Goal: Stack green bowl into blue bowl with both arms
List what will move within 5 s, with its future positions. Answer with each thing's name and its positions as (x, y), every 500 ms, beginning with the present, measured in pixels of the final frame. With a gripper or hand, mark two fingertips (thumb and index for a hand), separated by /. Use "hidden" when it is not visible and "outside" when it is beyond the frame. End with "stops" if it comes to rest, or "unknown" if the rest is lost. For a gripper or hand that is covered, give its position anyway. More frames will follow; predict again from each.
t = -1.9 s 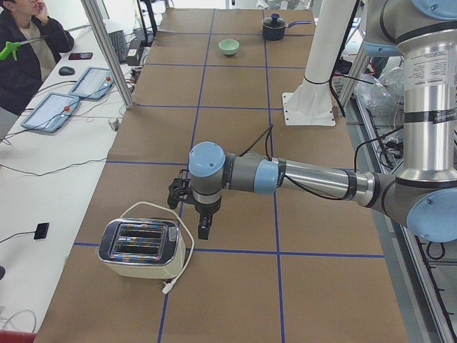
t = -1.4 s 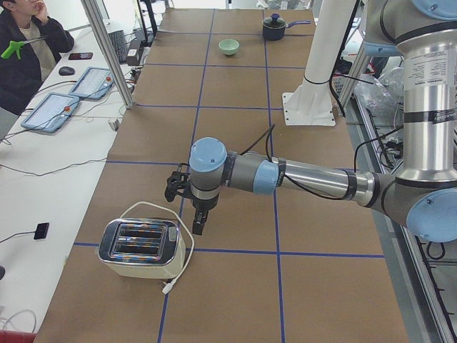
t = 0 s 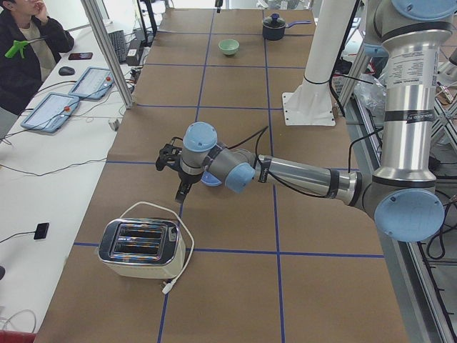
blue bowl: (211, 176) (211, 176) (211, 176) (211, 176) (210, 155) (209, 135) (211, 119) (217, 112) (224, 105) (228, 102) (228, 102)
robot's left gripper: (182, 200)/(191, 179) (204, 195)/(208, 176) (209, 194)/(212, 178) (207, 191)/(210, 180) (208, 184)/(209, 183) (207, 162)/(207, 162) (213, 121)/(213, 121) (224, 110)/(224, 110) (227, 110)/(227, 110) (228, 110)/(228, 110) (228, 111)/(228, 106)

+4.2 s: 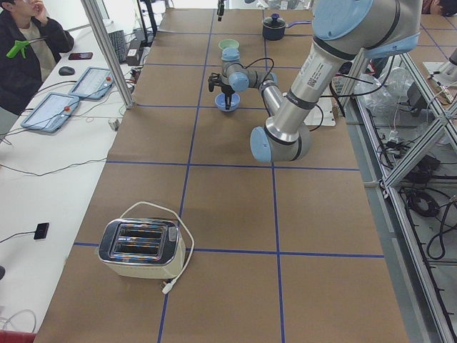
hand on the left: outside outside outside outside outside (53, 58)/(57, 61) (60, 56)/(64, 60) (67, 55)/(72, 58) (70, 54)/(75, 57) stops
robot's left gripper: (227, 111)/(227, 110) (228, 110)/(228, 109) (227, 109)/(227, 100) (217, 117)/(220, 104) (188, 163)/(198, 147) (179, 223)/(193, 202) (200, 258)/(211, 231) (204, 260)/(214, 233) stops
robot's right gripper: (219, 22)/(218, 16) (219, 23)/(218, 17) (219, 23)/(218, 17) (221, 23)/(220, 17) (227, 24)/(225, 18) (230, 27)/(228, 22) (232, 33)/(230, 26) (229, 39)/(227, 32) (230, 43)/(228, 38) stops

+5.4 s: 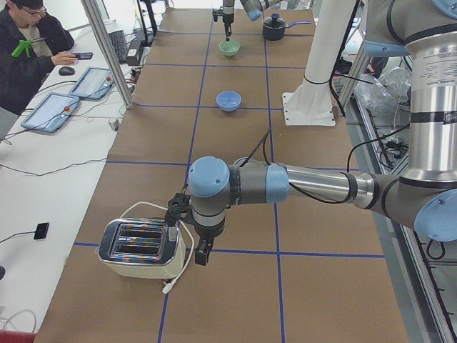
green bowl: (229, 48) (221, 49) (220, 68) (222, 86) (227, 95) (228, 96) stops
hand on the left: (71, 54)/(78, 59) (72, 53)/(79, 57) (71, 53)/(77, 56) (71, 53)/(76, 56) (71, 53)/(76, 56) (65, 53)/(71, 56) (59, 53)/(65, 56) (53, 53)/(59, 56) (41, 53)/(46, 57) (36, 52)/(41, 56) (37, 48)/(42, 52)
robot's right gripper: (228, 42)/(227, 42) (221, 43)/(221, 43) (217, 65)/(217, 65) (227, 83)/(227, 83) (230, 89)/(230, 89) (231, 90)/(231, 90) (231, 90)/(231, 90) (231, 91)/(232, 90) (231, 92)/(231, 92) (231, 93)/(232, 93) (231, 94)/(233, 89)

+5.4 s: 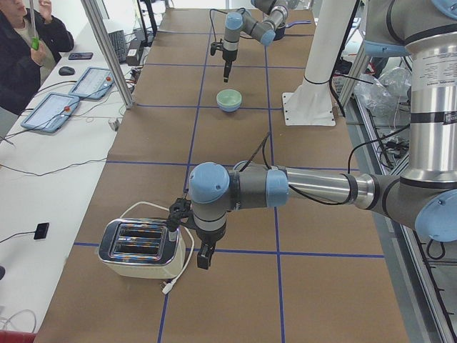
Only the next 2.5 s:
green-handled reacher tool: (34, 29) (31, 29) (28, 30) (33, 31) (44, 34) (50, 34)
hand on the left: (37, 45)/(42, 49) (32, 47)/(38, 49) (28, 49)/(35, 50) (31, 51)/(38, 52) (41, 53)/(47, 55) (46, 55)/(53, 56)
hand on the right: (41, 6)/(39, 0) (41, 8)/(39, 2) (41, 9)/(39, 4) (44, 10)/(43, 5) (48, 12)/(50, 7) (51, 12)/(55, 7)
robot's left gripper: (207, 264)/(216, 236) (208, 265)/(217, 237) (209, 259)/(213, 231) (202, 255)/(207, 227) stops
robot's right gripper: (226, 84)/(228, 75) (209, 54)/(210, 46) (212, 26)/(211, 18) (229, 9)/(227, 1) (236, 6)/outside (236, 6)/outside

